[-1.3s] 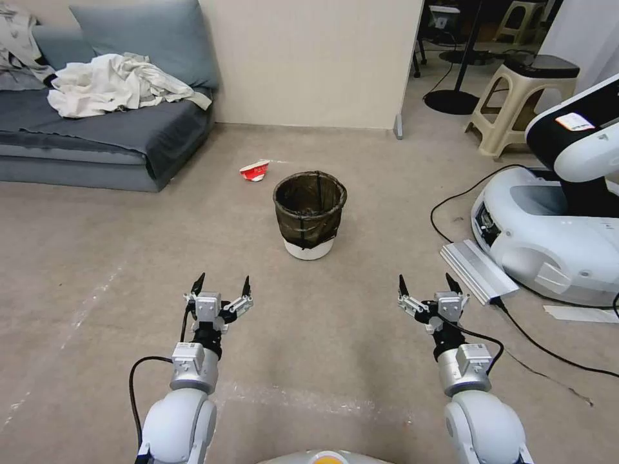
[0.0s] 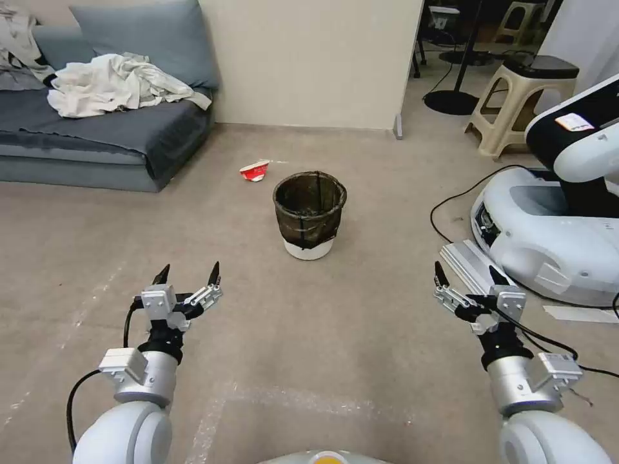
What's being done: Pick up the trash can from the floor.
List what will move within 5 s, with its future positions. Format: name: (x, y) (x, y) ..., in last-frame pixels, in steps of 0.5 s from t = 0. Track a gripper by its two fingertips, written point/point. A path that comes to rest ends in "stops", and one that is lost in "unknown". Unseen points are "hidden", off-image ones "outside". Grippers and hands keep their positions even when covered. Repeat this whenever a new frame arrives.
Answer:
trash can with black liner: (309, 215) (309, 222) (309, 230) (311, 255) (310, 289) (310, 306) (310, 313) stops
robot's left gripper: (171, 265)/(220, 262) (173, 266)/(221, 264) (172, 268)/(220, 265) (172, 268)/(220, 266) (171, 269)/(219, 266) (172, 269)/(220, 266) (218, 273)/(257, 270) (237, 287)/(273, 283) (240, 284)/(276, 282) (241, 287)/(275, 282) (242, 293)/(277, 288)

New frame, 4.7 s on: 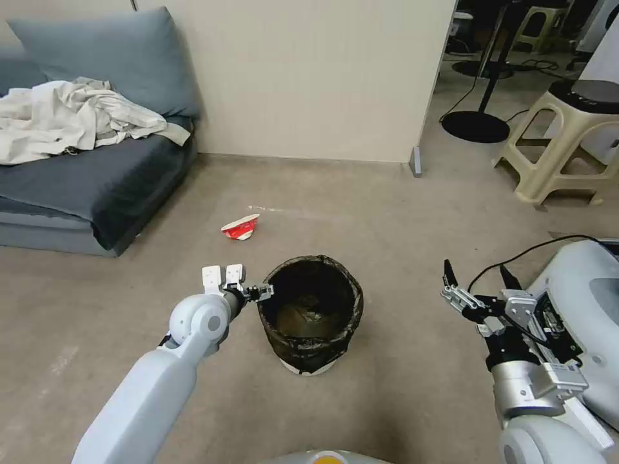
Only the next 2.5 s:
trash can with black liner: (310, 313) (310, 313) (306, 312) (305, 305) (300, 293) (295, 280)
robot's left gripper: (240, 289)/(274, 284) (246, 294)/(276, 290) (258, 293)/(268, 291) (264, 288)/(265, 287) (259, 272)/(261, 271) (251, 264)/(252, 263)

